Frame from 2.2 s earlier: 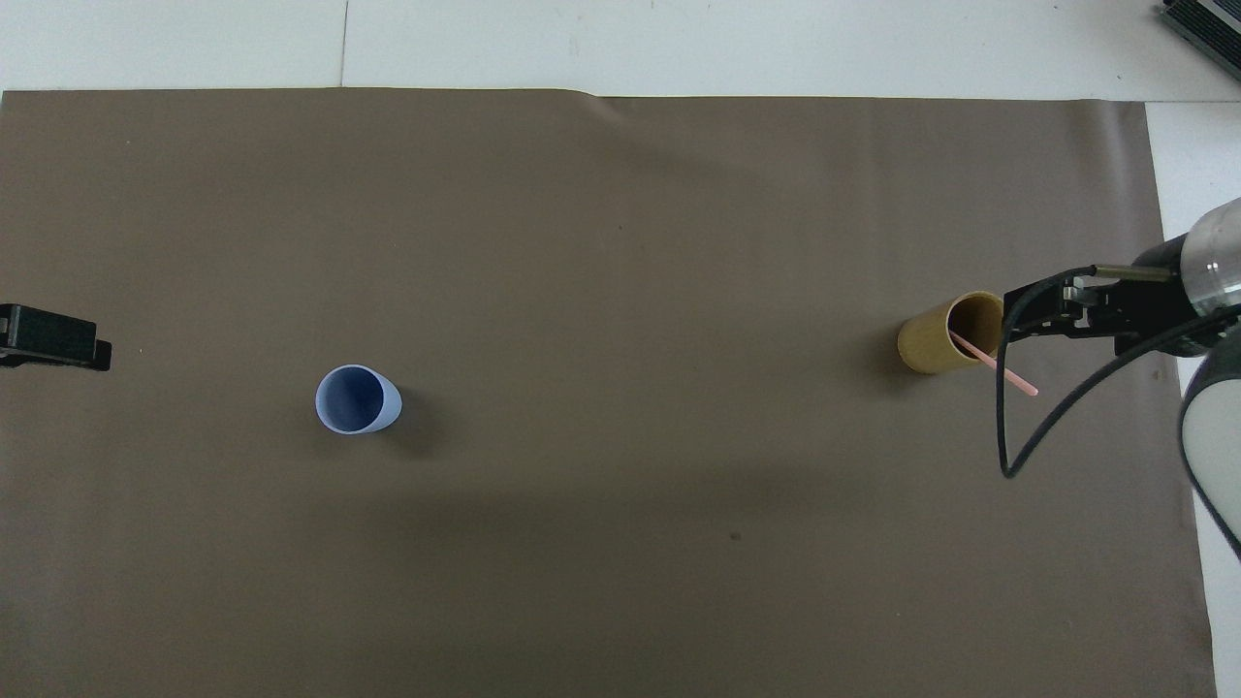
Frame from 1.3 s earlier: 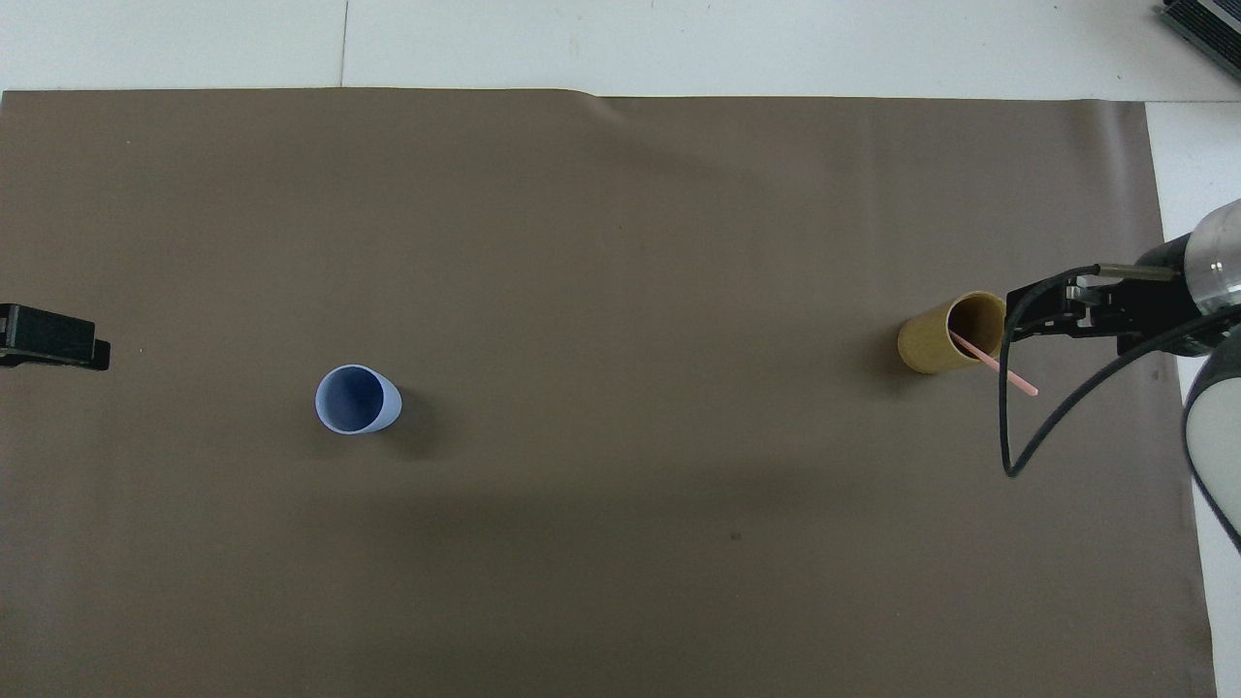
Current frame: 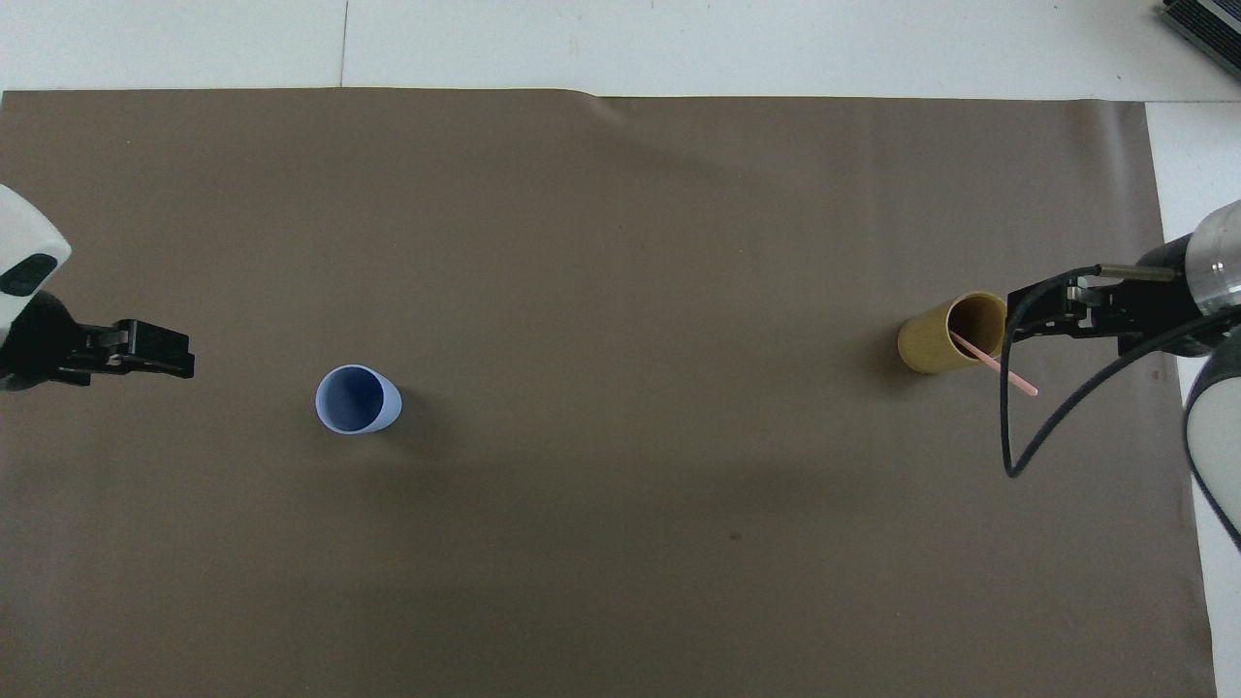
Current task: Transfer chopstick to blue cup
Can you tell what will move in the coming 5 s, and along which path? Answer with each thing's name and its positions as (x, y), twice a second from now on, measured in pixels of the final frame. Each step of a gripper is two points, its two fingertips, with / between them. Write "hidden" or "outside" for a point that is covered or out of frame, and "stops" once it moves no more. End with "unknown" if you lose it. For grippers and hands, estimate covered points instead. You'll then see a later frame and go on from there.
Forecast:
blue cup: (359, 399) (359, 399) (359, 399) (359, 399) (357, 389) (352, 341) (487, 348) (595, 379) (635, 401) (652, 413) (653, 416)
robot's left gripper: (182, 363)/(83, 371) (294, 383)/(213, 404) (342, 389)/(269, 409) (365, 403)/(298, 422) (334, 399)/(328, 401) (312, 349)/(309, 350) (458, 360)/(454, 362) (571, 388)/(567, 390) (606, 413)/(603, 414) (624, 422)/(620, 423) (634, 417)/(606, 426)
robot's right gripper: (1123, 349)/(1017, 335) (1125, 350)/(1019, 336) (1129, 350)/(1024, 335) (1132, 350)/(1027, 335) (1133, 350)/(1027, 335) (1143, 344)/(1042, 335) (1114, 370)/(1024, 363) (1100, 368)/(1012, 371) (1050, 376)/(991, 383) (1017, 381)/(1009, 383) (1030, 369)/(1022, 370)

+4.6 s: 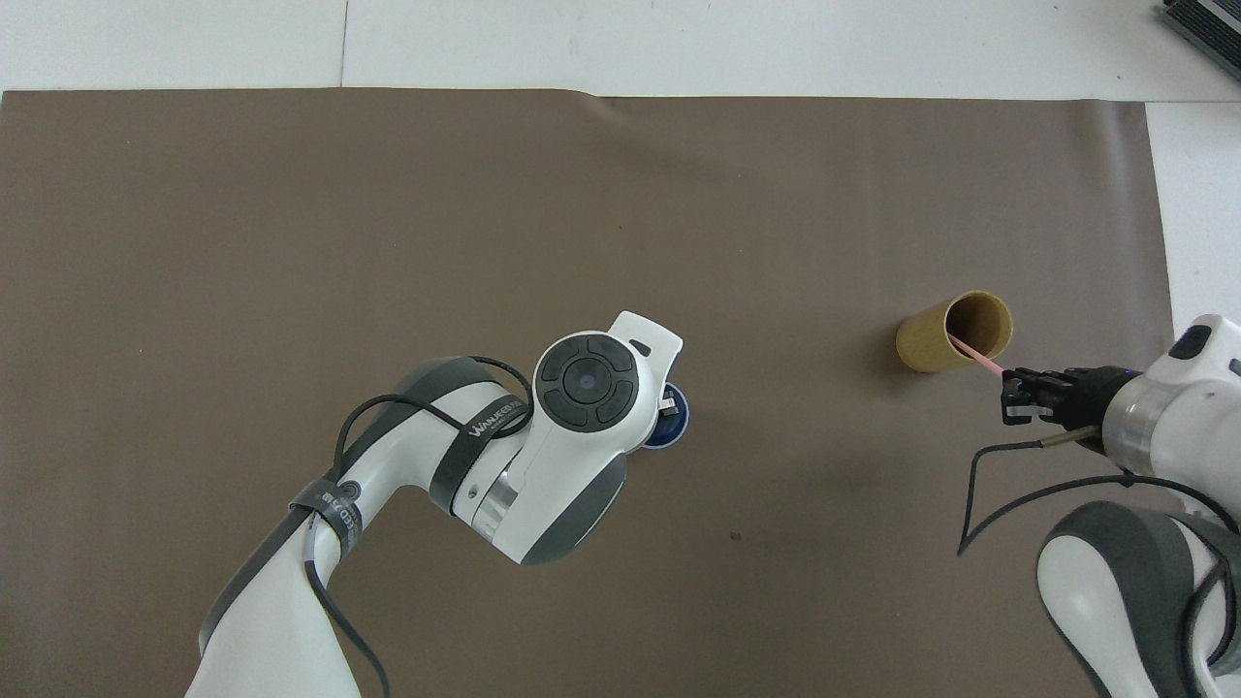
pink chopstick: (981, 359) (997, 351) (1024, 337) (1014, 337) (906, 363) (748, 396) (709, 419) (681, 434) (663, 438) (663, 441) (673, 446)
robot's left gripper: (623, 422)/(619, 423) (637, 414)/(594, 427) (578, 366)/(504, 394) (421, 338)/(337, 365) (288, 342)/(196, 363) (179, 360)/(85, 367) (107, 340)/outside (63, 347)/outside (68, 352)/outside stops
robot's right gripper: (1017, 381)/(1010, 383) (1038, 367)/(1031, 369) (1084, 366)/(1075, 367) (1096, 349)/(1086, 349) (942, 375)/(933, 373) (780, 415)/(771, 412) (714, 451)/(705, 448) (707, 452)/(699, 451) (673, 448)/(665, 447) (700, 439)/(666, 437) (844, 404)/(751, 388)

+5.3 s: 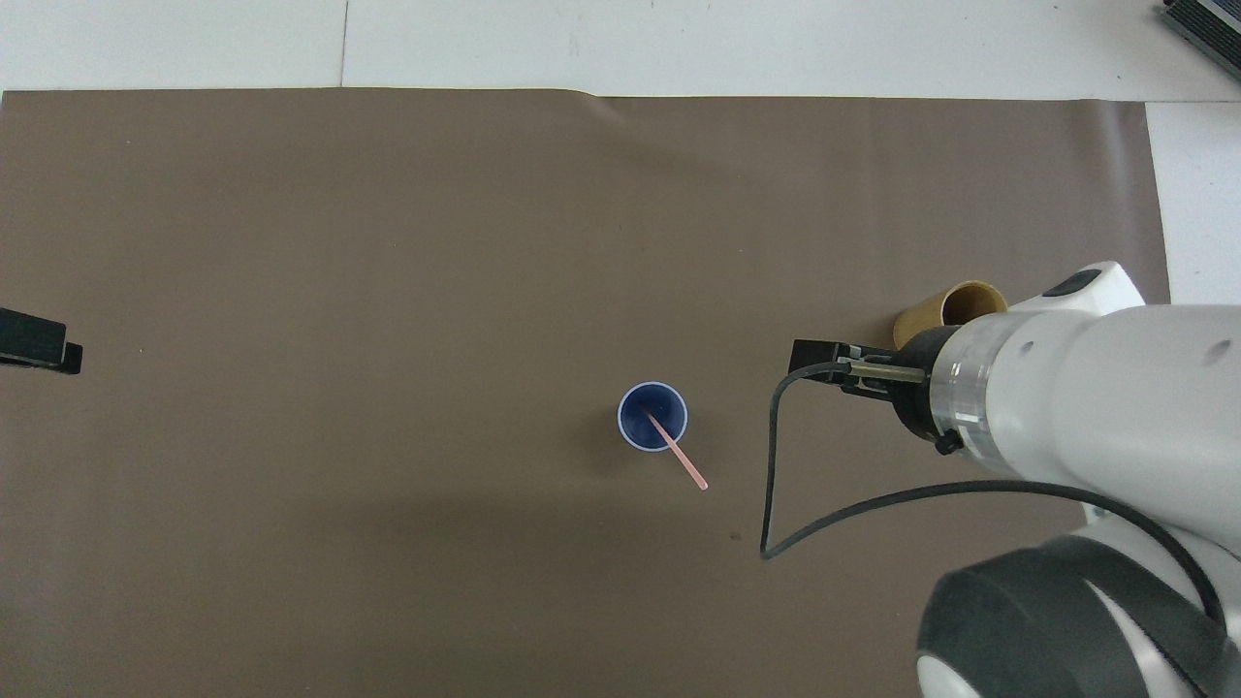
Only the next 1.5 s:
robot's right gripper: (919, 384)/(820, 363) (1059, 341)/(950, 317) (1105, 322)/(997, 306) (1106, 335)/(999, 320)

